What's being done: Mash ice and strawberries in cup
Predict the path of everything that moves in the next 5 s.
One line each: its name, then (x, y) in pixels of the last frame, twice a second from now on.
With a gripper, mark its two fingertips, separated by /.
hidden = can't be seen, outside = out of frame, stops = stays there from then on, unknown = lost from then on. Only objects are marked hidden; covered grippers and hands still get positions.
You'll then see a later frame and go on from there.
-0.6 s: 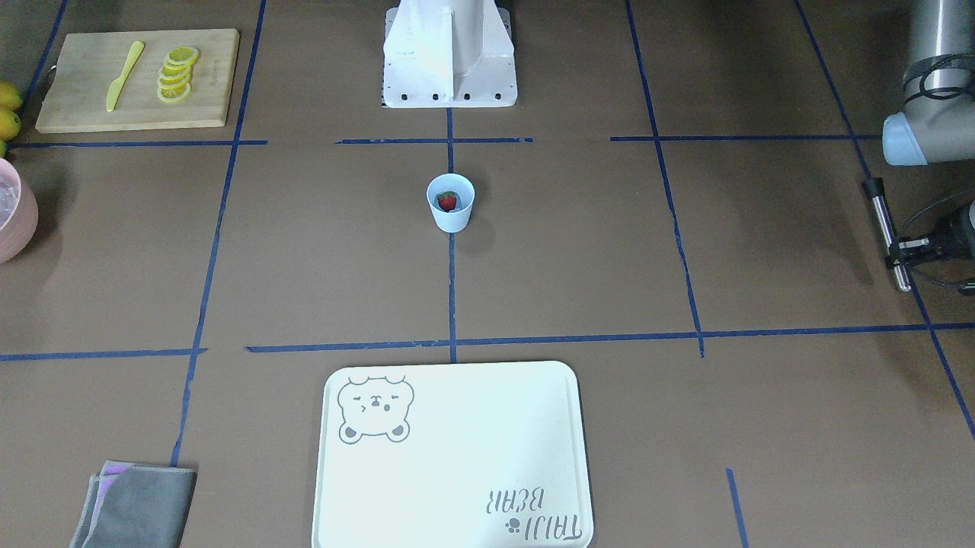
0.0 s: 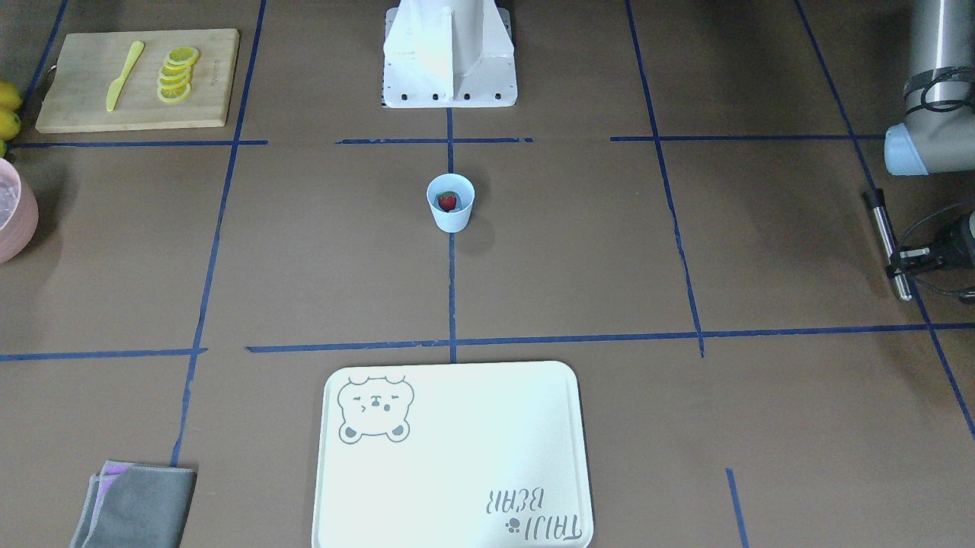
robot's left gripper: (903, 272)/(888, 273) (908, 273)/(884, 274) (927, 273)/(877, 273) (968, 271)/(912, 270) outside outside stops

